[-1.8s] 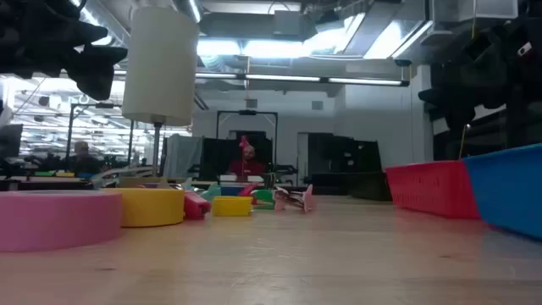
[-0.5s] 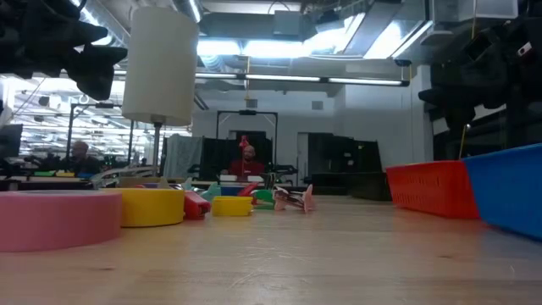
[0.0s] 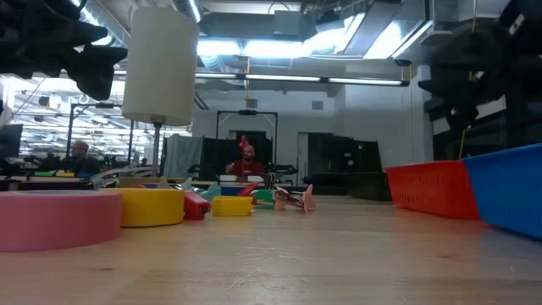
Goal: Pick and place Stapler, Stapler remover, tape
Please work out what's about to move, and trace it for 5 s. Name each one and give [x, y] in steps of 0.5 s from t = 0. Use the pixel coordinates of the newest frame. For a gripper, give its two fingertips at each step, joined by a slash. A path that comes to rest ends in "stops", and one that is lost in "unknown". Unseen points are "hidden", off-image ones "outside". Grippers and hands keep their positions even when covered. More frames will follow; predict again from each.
robot's right gripper: [429, 62]/[418, 83] [426, 36]/[410, 53] outside outside outside outside outside outside outside outside outside

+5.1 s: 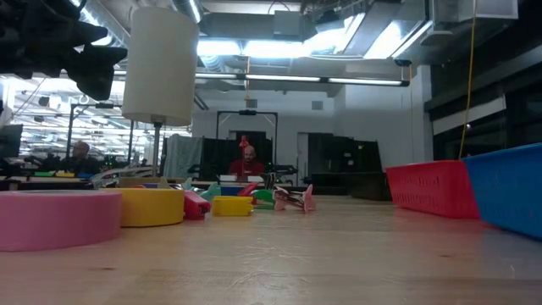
blue tape roll: [235, 194] [235, 194] [235, 194] [235, 194] [235, 194] [236, 187] [240, 153] [254, 126] [302, 125] [350, 123] [370, 125]
red staple remover: [251, 194] [251, 194] [251, 194] [251, 194] [251, 194] [253, 194] [262, 194] [268, 194] stops
robot's right gripper: outside [267, 16]/[267, 28] [256, 93]/[258, 88] [230, 151]/[233, 147] [220, 187]/[222, 182] [230, 202]/[232, 199] [239, 188]/[240, 187] [244, 109]/[244, 110] [322, 92]/[324, 92] [358, 122]/[360, 122] [357, 126]/[360, 127]

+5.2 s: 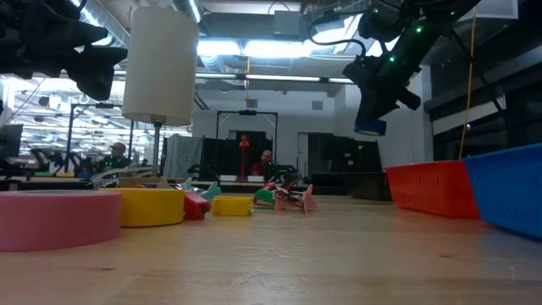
blue tape roll: [370, 127] [372, 126] [377, 154] hidden hidden hidden hidden hidden hidden hidden hidden
robot's right gripper: [357, 126]/[361, 127] [360, 128]/[363, 128] [363, 157]/[366, 157] [362, 184]/[366, 184] [360, 181]/[369, 179] [338, 143]/[346, 143] [297, 102]/[299, 104] [287, 124]/[285, 123] [309, 165]/[312, 167] [294, 186]/[303, 186] [283, 190]/[294, 190]

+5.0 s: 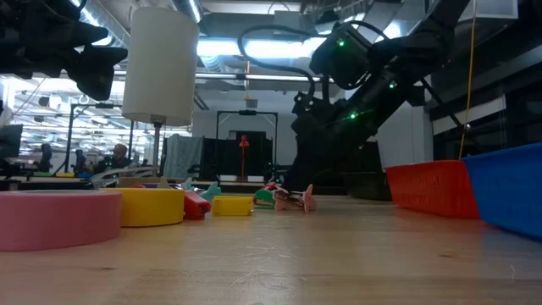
black and white stapler: [283, 194] [283, 188] [290, 175] [334, 127] [412, 108] [470, 146] hidden hidden hidden hidden hidden
robot's right gripper: [283, 190]/[294, 190] [288, 190]/[290, 190] [291, 176]/[291, 176] [332, 115]/[332, 116] [436, 105]/[435, 106] [474, 157]/[473, 157] [460, 178]/[458, 180] [459, 172]/[446, 176] [426, 117]/[411, 126] [344, 108]/[329, 109] [295, 163]/[287, 156]

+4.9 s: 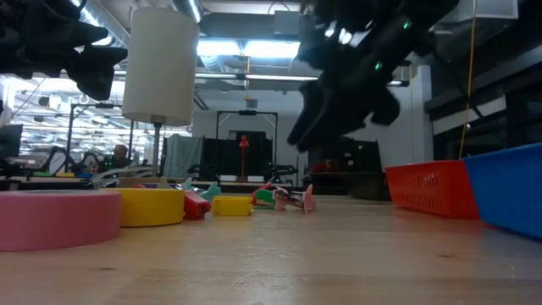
pink staple remover: [295, 199] [295, 199] [295, 199] [295, 199] [295, 199] [297, 199] [310, 175] [331, 134] [357, 107] [405, 131] [443, 154]
robot's right gripper: [298, 152]/[288, 146] [312, 180]/[295, 171] [329, 180]/[309, 175] [316, 186]/[299, 179] [316, 200]/[299, 192] [306, 196]/[304, 195] [300, 180]/[300, 179] [311, 118]/[311, 118] [366, 90]/[366, 90] [426, 113]/[426, 113] [442, 151]/[442, 151]

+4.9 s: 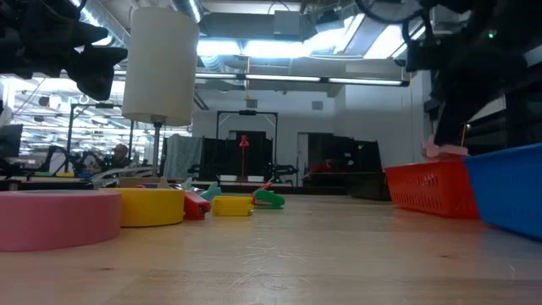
pink staple remover: [444, 151] [442, 166] hidden hidden hidden hidden hidden hidden hidden hidden hidden
yellow stapler: [232, 206] [232, 206] [232, 206] [232, 206] [232, 206] [232, 206] [232, 206] [232, 206] [235, 207] [250, 157] [284, 77]
robot's right gripper: [440, 145]/[439, 145] [437, 161]/[437, 161] [424, 159]/[427, 160] [386, 127]/[388, 131] [317, 106]/[313, 109] [262, 110]/[259, 111] [227, 157]/[223, 155] [232, 201]/[226, 194] [232, 213]/[229, 208] [246, 164]/[244, 164] [304, 59]/[299, 65]

